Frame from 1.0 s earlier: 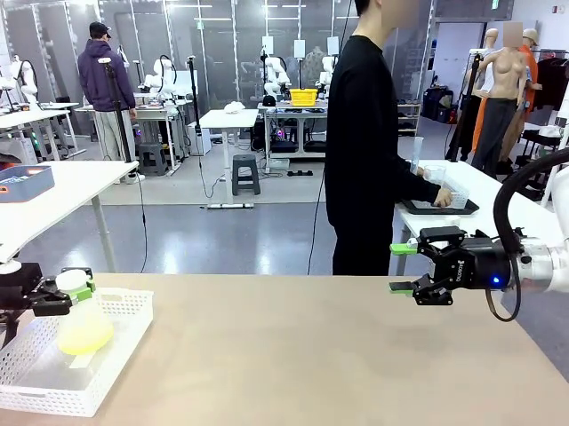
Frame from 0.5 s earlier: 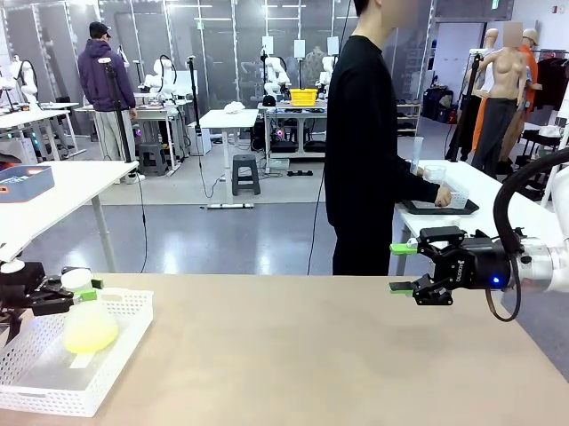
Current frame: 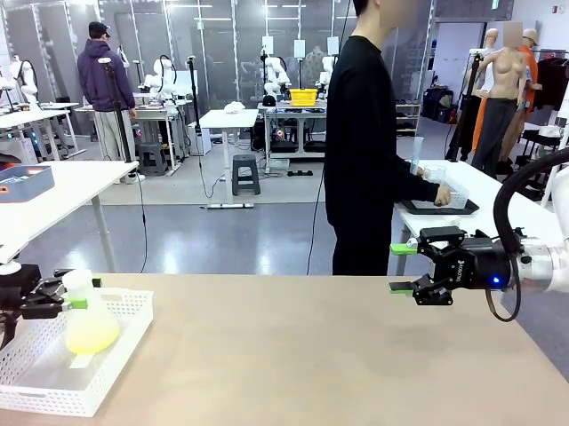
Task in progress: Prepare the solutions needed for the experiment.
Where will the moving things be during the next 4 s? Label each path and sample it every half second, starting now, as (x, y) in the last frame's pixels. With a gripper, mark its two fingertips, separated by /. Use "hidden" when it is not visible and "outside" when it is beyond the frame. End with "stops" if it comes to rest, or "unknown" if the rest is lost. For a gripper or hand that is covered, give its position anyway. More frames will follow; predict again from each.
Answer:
robot's left gripper: (85, 305)/(100, 282) (79, 307)/(95, 283) (80, 308)/(96, 283) (79, 307)/(95, 283) (38, 305)/(56, 282) outside/(22, 261) outside/(24, 267) outside/(19, 291) (7, 273)/(37, 312)

